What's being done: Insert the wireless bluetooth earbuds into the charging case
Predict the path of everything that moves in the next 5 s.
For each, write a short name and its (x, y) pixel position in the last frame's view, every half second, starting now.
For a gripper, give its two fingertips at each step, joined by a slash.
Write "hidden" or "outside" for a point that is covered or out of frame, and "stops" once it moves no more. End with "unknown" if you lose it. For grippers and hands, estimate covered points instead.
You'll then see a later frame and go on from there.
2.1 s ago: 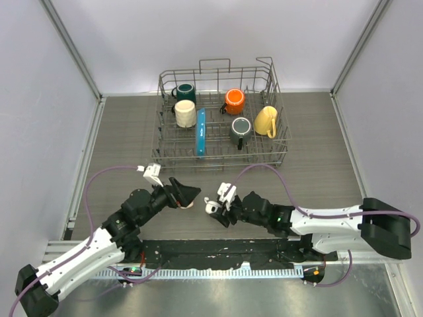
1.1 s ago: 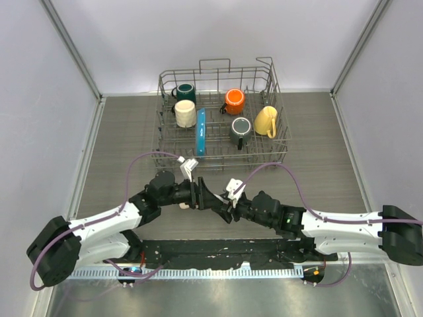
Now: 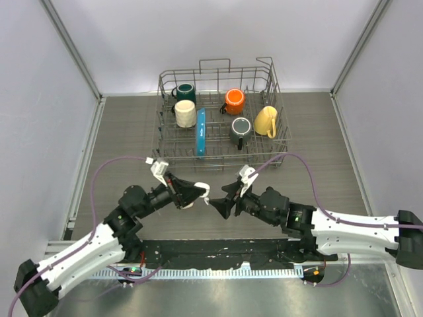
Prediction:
white charging case: (202, 189) (195, 185) (192, 181) (195, 180) (196, 179) (197, 178) (196, 177) (197, 175) (197, 175) (200, 174) (201, 176)
robot's left gripper: (203, 186)/(205, 188) (189, 182)/(192, 185) (194, 178)/(196, 181) (196, 177)/(199, 180) (199, 176)/(202, 180) (199, 175)/(201, 178) (199, 174)/(202, 177) (200, 172)/(202, 176) (199, 172)/(202, 175) (197, 172)/(203, 181) (198, 174)/(203, 182)
robot's right gripper: (210, 200)/(222, 187) (215, 162)/(224, 165) (204, 171)/(208, 184) (204, 168)/(205, 185) (197, 171)/(198, 187) (197, 172)/(197, 184) (198, 171)/(197, 182) (198, 169)/(197, 181) (198, 168)/(196, 179) (200, 168)/(199, 178) (201, 170)/(200, 179)

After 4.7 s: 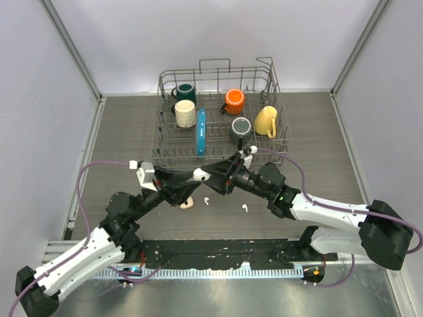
white charging case: (202, 174) (201, 176) (200, 176) (199, 176) (199, 176) (199, 176) (198, 176) (193, 179) stops
robot's right gripper: (201, 169)/(201, 178) (200, 170)/(200, 179) (199, 171)/(199, 181) (198, 170)/(198, 180) (199, 170)/(198, 179) (198, 168)/(197, 178) (200, 169)/(197, 179) (208, 157)/(213, 162) (194, 182)/(206, 179) stops

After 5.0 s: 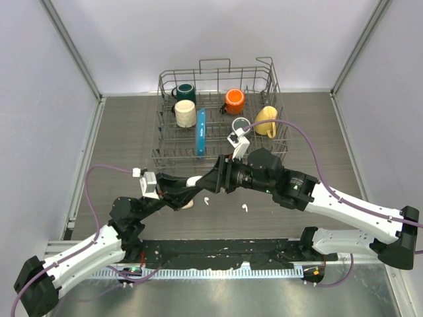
robot's right gripper: (197, 182)/(206, 179) (197, 180)/(205, 178) (194, 185)/(203, 181) (193, 186)/(202, 181) (196, 182)/(204, 179) (193, 183)/(202, 180) (192, 176)/(200, 174) (189, 181)/(198, 180) (185, 186)/(192, 188) stops

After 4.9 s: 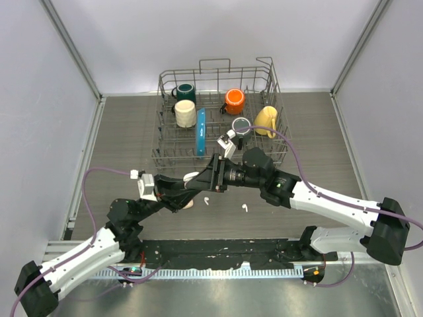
robot's right gripper: (187, 185)/(192, 186) (193, 180)/(201, 181) (226, 177)/(236, 178) (241, 201)/(255, 201) (239, 204)/(251, 202) (239, 207)/(249, 205) (239, 208)/(248, 206) (240, 207)/(247, 205) (240, 205)/(244, 206) (235, 204)/(247, 204) (236, 205)/(245, 203)

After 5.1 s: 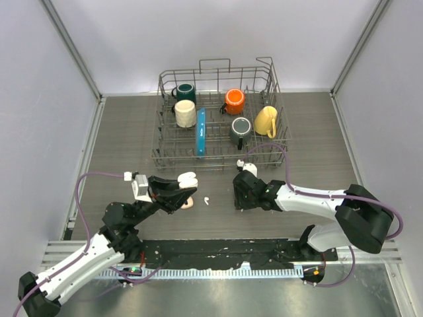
white earbud: (243, 208) (243, 208) (243, 208) (238, 198) (227, 183) (211, 181) (201, 182) stops
robot's right gripper: (236, 204)/(244, 203) (237, 205)/(243, 203) (239, 205)/(243, 204) (236, 196)/(240, 195) (227, 175)/(231, 174) (205, 177)/(209, 175) (202, 177)/(206, 174) (199, 180)/(203, 177) (199, 176)/(204, 173) (199, 181)/(203, 177) (199, 182)/(203, 178)

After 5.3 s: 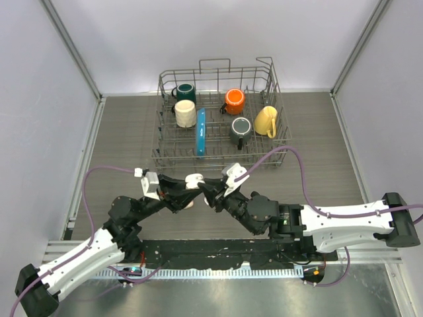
white charging case: (194, 182) (193, 185) (194, 186) (194, 187) (194, 187) (194, 188) (194, 188) (194, 186) (191, 184) (188, 183) (186, 182)
robot's left gripper: (199, 183)/(201, 188) (198, 186)/(200, 192) (199, 187)/(201, 193) (199, 187)/(201, 193) (199, 187)/(201, 193) (199, 187)/(201, 194) (199, 187)/(201, 193) (198, 186)/(201, 192) (197, 184)/(200, 190) (193, 182)/(196, 188) (190, 182)/(193, 188)
robot's right gripper: (199, 182)/(204, 178) (200, 181)/(204, 178) (198, 183)/(202, 179) (198, 185)/(202, 181) (200, 184)/(204, 180) (197, 188)/(201, 184) (197, 189)/(201, 185) (190, 194)/(207, 179) (211, 167)/(231, 161) (222, 175)/(236, 175) (209, 193)/(223, 193)

